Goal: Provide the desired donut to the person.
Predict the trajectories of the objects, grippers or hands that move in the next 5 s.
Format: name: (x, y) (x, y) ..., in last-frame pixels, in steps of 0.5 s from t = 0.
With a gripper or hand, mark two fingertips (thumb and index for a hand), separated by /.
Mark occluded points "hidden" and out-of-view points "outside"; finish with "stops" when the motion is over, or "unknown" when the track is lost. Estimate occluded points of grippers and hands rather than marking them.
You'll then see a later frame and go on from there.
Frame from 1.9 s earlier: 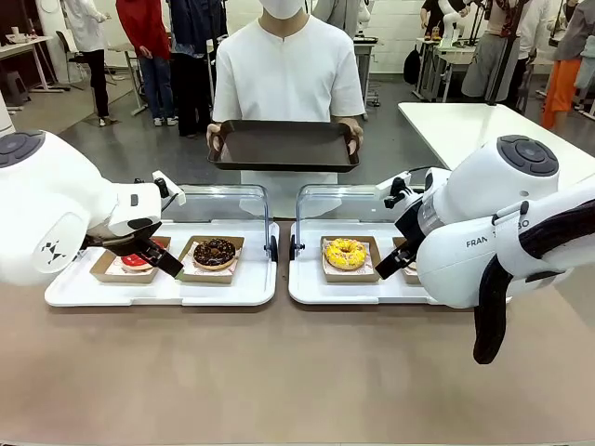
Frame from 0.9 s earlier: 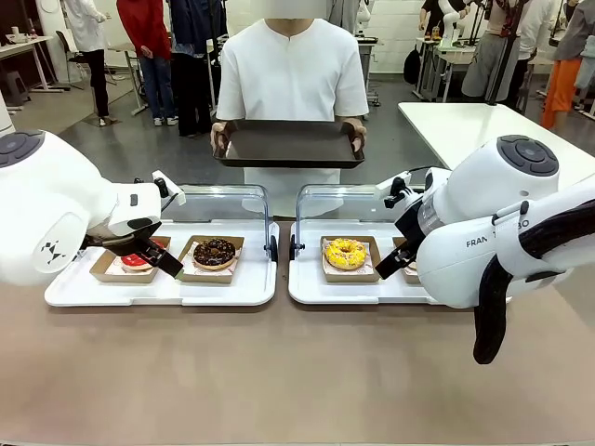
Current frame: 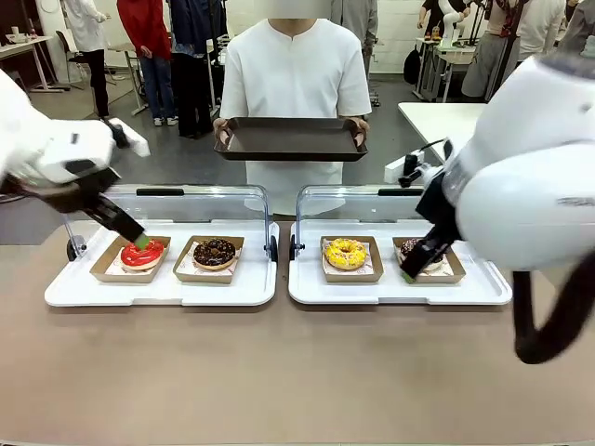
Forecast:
black serving tray: (291, 139) (291, 138) (292, 139) (292, 140) (291, 141) (294, 142) (297, 142) (293, 143) (285, 143) (280, 142) (275, 140)
hand on the left: (227, 123)/(225, 141) (230, 121)/(226, 140) (231, 122)/(227, 141) (231, 123)/(227, 142) (230, 125)/(225, 142) (232, 125)/(227, 143) (237, 125)/(231, 145) (234, 126)/(227, 145) (229, 127)/(219, 146) (226, 126)/(215, 145) (223, 125)/(212, 144)
hand on the right: (358, 124)/(358, 144) (358, 122)/(358, 143) (358, 123)/(360, 144) (357, 123)/(360, 145) (355, 125)/(359, 146) (358, 126)/(361, 147) (360, 126)/(364, 148) (361, 127)/(365, 149) (360, 122)/(368, 137) (353, 120)/(364, 123) (346, 154)/(344, 177)
robot's left gripper: (152, 247)/(121, 225) (101, 240)/(69, 217) (100, 240)/(72, 219) (49, 177)/(68, 177) outside/(32, 160) outside/(7, 161) outside outside stops
robot's right gripper: (434, 251)/(402, 277) (511, 237)/(474, 273) (505, 244)/(472, 276) (551, 179)/(579, 183) (587, 160)/outside (575, 160)/outside (580, 161)/outside stops

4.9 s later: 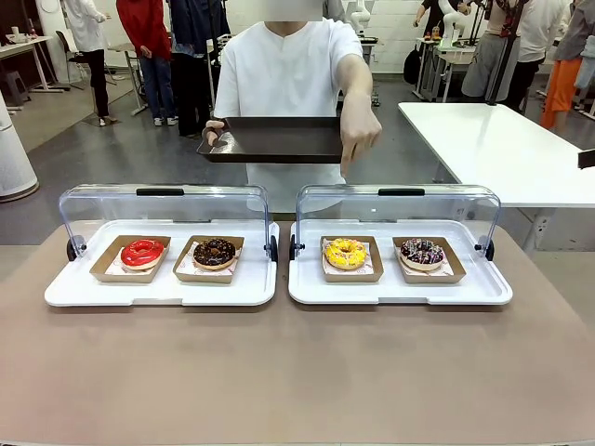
black serving tray: (276, 140) (271, 141) (270, 144) (271, 144) (278, 145) (282, 146) (282, 145) (282, 143) (284, 142) (286, 143) (288, 145)
robot's right gripper: (582, 161)/outside (582, 161)/outside (582, 161)/outside (582, 161)/outside (582, 161)/outside (576, 167)/outside (503, 209)/(549, 213) (427, 247)/(457, 257) (404, 250)/(426, 273) (391, 258)/(410, 286) (392, 256)/(410, 284)

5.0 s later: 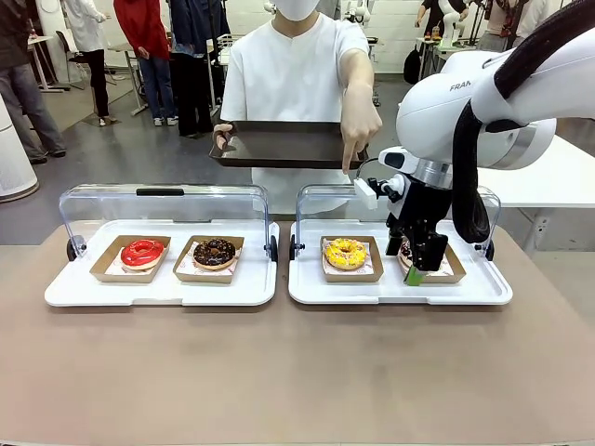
robot's right gripper: (392, 256)/(410, 284) (392, 256)/(410, 284) (387, 254)/(400, 283) (371, 263)/(379, 292) (370, 260)/(373, 287) (368, 260)/(372, 287) (373, 262)/(376, 289) (371, 262)/(373, 288) (369, 262)/(371, 288) (368, 277)/(368, 283) (368, 280)/(368, 282)

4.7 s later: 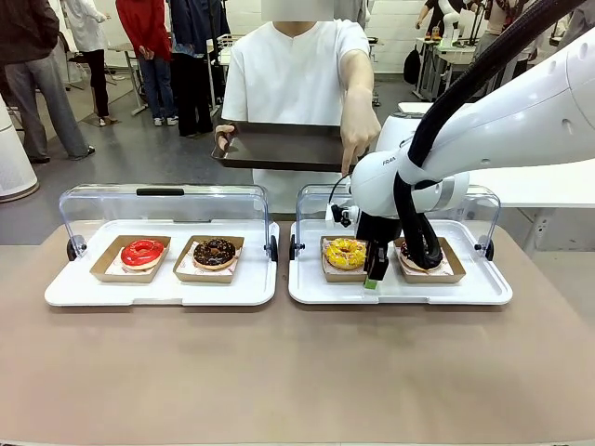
yellow sprinkled donut in a paper box: (351, 258) (346, 261) (341, 264) (338, 262) (339, 234) (336, 183) (336, 168) (335, 167) (335, 165) stops
black serving tray: (290, 148) (288, 148) (285, 148) (284, 148) (286, 145) (287, 143) (285, 143) (285, 155) (284, 167) stops
hand on the left: (233, 129)/(223, 148) (232, 129)/(221, 148) (230, 130)/(219, 149) (229, 130)/(218, 149) (230, 127)/(219, 146) (231, 126)/(219, 144) (227, 127)/(215, 145) (220, 138)/(207, 157) (213, 148)/(199, 169) (211, 149)/(196, 171) (209, 151)/(194, 172)
hand on the right: (346, 152)/(344, 177) (348, 146)/(348, 169) (351, 139)/(351, 161) (353, 133)/(354, 153) (354, 130)/(355, 150) (355, 128)/(356, 148) (357, 129)/(359, 148) (365, 140)/(368, 160) (374, 151)/(377, 172) stops
robot's right gripper: (368, 273)/(369, 287) (368, 280)/(368, 282) (366, 279)/(366, 280) (357, 275)/(357, 275) (363, 246)/(364, 247) (362, 185)/(362, 186) (361, 174)/(362, 174) stops

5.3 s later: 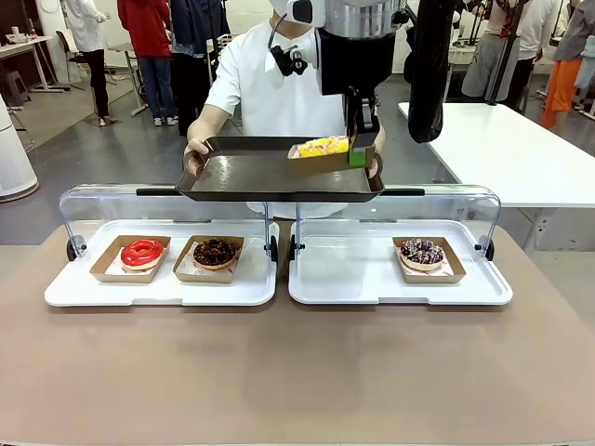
yellow sprinkled donut in a paper box: (330, 155) (315, 138) (323, 143) (331, 148) (335, 155) (337, 161) (336, 164) (335, 164) (333, 164) (335, 163) (336, 152)
black serving tray: (281, 169) (282, 168) (281, 167) (280, 166) (281, 166) (281, 167) (280, 168) (279, 168) (277, 169) (280, 168) (286, 157)
hand on the left: (208, 151)/(193, 173) (209, 149)/(194, 171) (208, 148)/(193, 170) (207, 147)/(193, 168) (208, 147)/(194, 169) (209, 148)/(195, 170) (207, 149)/(194, 171) (205, 151)/(192, 173) (203, 151)/(189, 174) (205, 151)/(192, 174) (216, 141)/(205, 160)
hand on the right: (368, 151)/(373, 176) (365, 147)/(374, 175) (366, 147)/(372, 174) (366, 148)/(371, 173) (367, 148)/(372, 173) (368, 149)/(373, 173) (366, 150)/(372, 173) (363, 150)/(370, 173) (361, 148)/(369, 172) (361, 147)/(371, 170) (363, 139)/(369, 161)
robot's right gripper: (357, 165)/(357, 165) (339, 147)/(339, 148) (337, 148)/(337, 148) (350, 154)/(350, 154) (357, 163)/(357, 164) (355, 155)/(359, 170) (356, 150)/(361, 170) (356, 150)/(362, 171) (365, 150)/(372, 170) (396, 167)/(406, 193) (406, 187)/(413, 218)

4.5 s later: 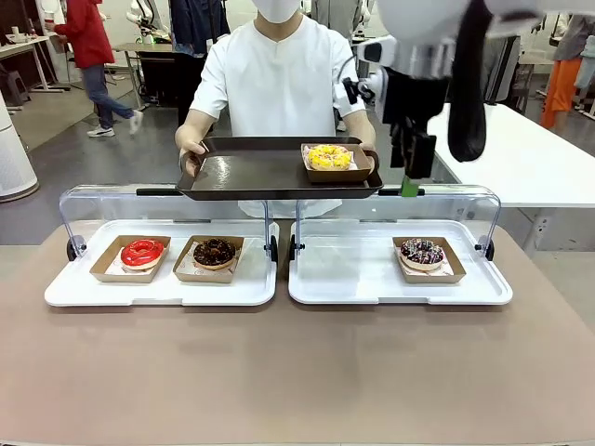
yellow sprinkled donut in a paper box: (335, 163) (336, 152) (337, 142) (337, 145) (337, 147) stops
black serving tray: (280, 168) (286, 157) (292, 145) (292, 149) stops
hand on the left: (205, 151)/(192, 174) (216, 141)/(205, 160) (227, 130)/(218, 147) (233, 132)/(224, 150) (236, 130)/(226, 151) (235, 131)/(225, 151) (236, 132)/(226, 151) (234, 134)/(225, 153) stops
hand on the right: (361, 147)/(371, 170) (363, 139)/(369, 161) (365, 132)/(367, 151) (363, 136)/(365, 153) (363, 136)/(365, 154) (363, 136)/(364, 154) stops
robot's right gripper: (396, 167)/(406, 193) (406, 187)/(413, 218) (405, 187)/(412, 218) (405, 187)/(412, 218) (405, 187)/(412, 218) (405, 187)/(412, 218) (418, 187)/(428, 214) (504, 143)/(523, 162) outside outside outside

